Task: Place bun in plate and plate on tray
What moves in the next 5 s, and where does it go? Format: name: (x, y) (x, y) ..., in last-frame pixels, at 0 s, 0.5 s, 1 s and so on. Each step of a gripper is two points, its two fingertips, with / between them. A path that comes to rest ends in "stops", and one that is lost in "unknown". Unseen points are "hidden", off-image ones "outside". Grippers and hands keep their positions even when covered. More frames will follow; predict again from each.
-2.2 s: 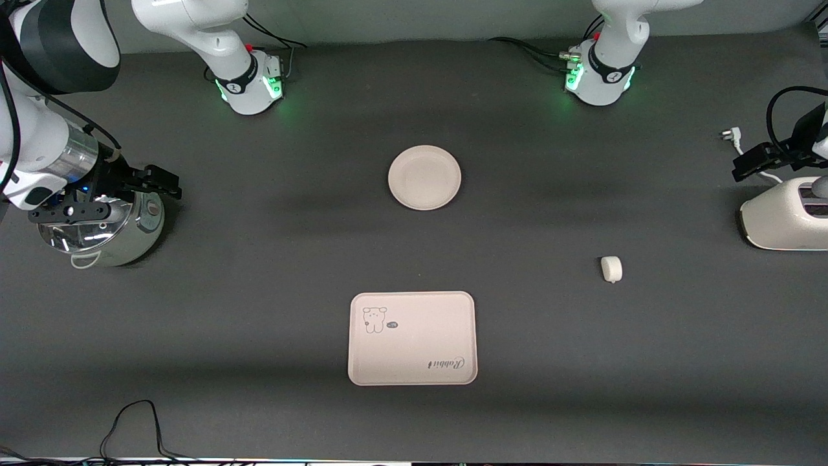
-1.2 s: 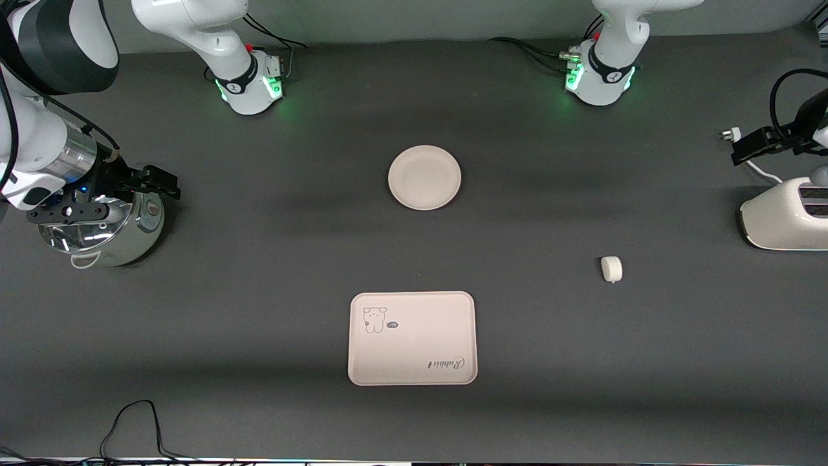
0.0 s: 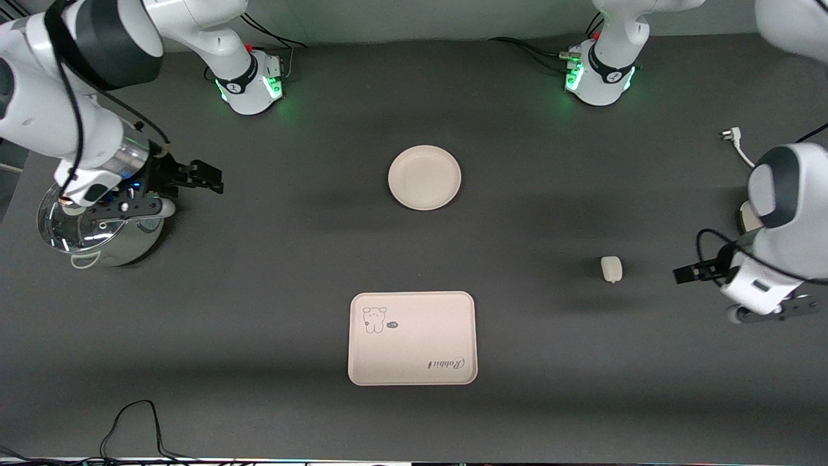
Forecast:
small white bun: (612, 269) (612, 269) (612, 269) (612, 269) (622, 271) (626, 237) (565, 176) hidden hidden hidden hidden
robot's left gripper: (683, 276)/(728, 268) (625, 290)/(665, 284) (601, 275)/(636, 271) (603, 268)/(624, 265) (614, 270)/(624, 268) (622, 238)/(633, 237) (557, 171)/(571, 168) (446, 148)/(460, 146) (411, 166)/(424, 164) (419, 169)/(431, 168) (420, 176)/(437, 173)
robot's right gripper: (177, 193)/(218, 189) (208, 180)/(250, 177) (221, 177)/(263, 174) (223, 175)/(265, 171) (229, 173)/(271, 168) (229, 173)/(271, 168) (229, 173)/(271, 168) (229, 173)/(271, 168) (229, 173)/(272, 168) (230, 173)/(272, 168) (275, 180)/(315, 173)

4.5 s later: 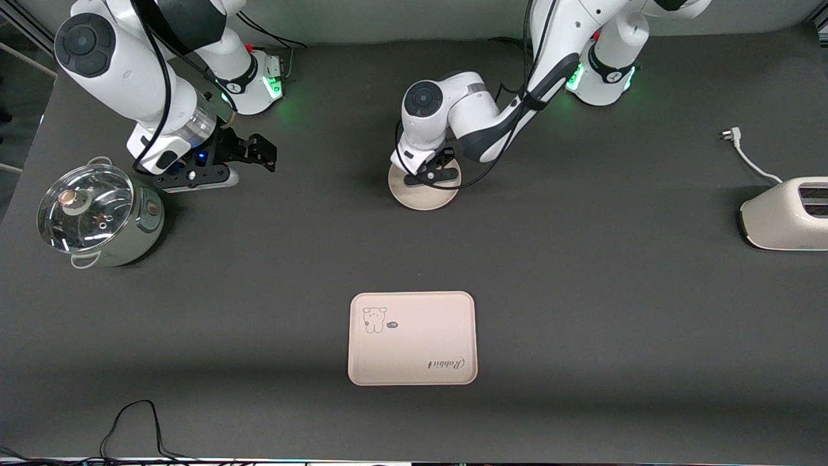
small white bun: hidden hidden hidden (432, 179) (432, 179) (432, 179) (432, 179) (430, 179) (431, 186) (431, 207) (424, 255)
round cream plate: (424, 177) (424, 177) (424, 177) (424, 177) (424, 177) (424, 177) (424, 177) (423, 178) (423, 184) (421, 203) (412, 250)
robot's left gripper: (420, 170)/(432, 169) (419, 176)/(438, 173) (422, 190)/(455, 183) (490, 240)/(532, 229) (637, 273)/(684, 261) (725, 233)/(773, 218) (722, 212)/(771, 197) (714, 208)/(762, 194) (719, 205)/(766, 190) (759, 212)/(805, 194) outside
robot's right gripper: (230, 173)/(272, 168) (280, 182)/(320, 176) (300, 193)/(337, 186) (320, 190)/(356, 183) (353, 188)/(386, 181) (374, 185)/(405, 178) (373, 189)/(402, 183) (380, 192)/(396, 188) (389, 192)/(393, 191) (383, 199)/(385, 199) (360, 248)/(362, 248)

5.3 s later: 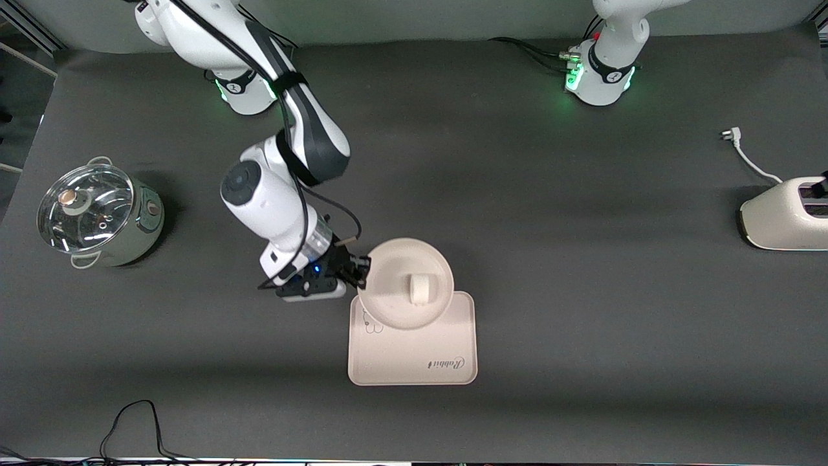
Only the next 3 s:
small white bun: (419, 289) (428, 334) (434, 346) stops
round cream plate: (405, 283) (416, 329) (421, 342) stops
robot's left gripper: (818, 192)/outside (737, 204)/(795, 202) (710, 198)/(767, 196) (715, 199)/(772, 196) (717, 199)/(773, 195) (712, 206)/(768, 201) (705, 204)/(757, 196)
robot's right gripper: (361, 286)/(363, 286) (376, 333)/(378, 333) (373, 344)/(383, 343) (353, 331)/(389, 327) (242, 278)/(282, 271) (155, 209)/(198, 203) (157, 209)/(199, 204)

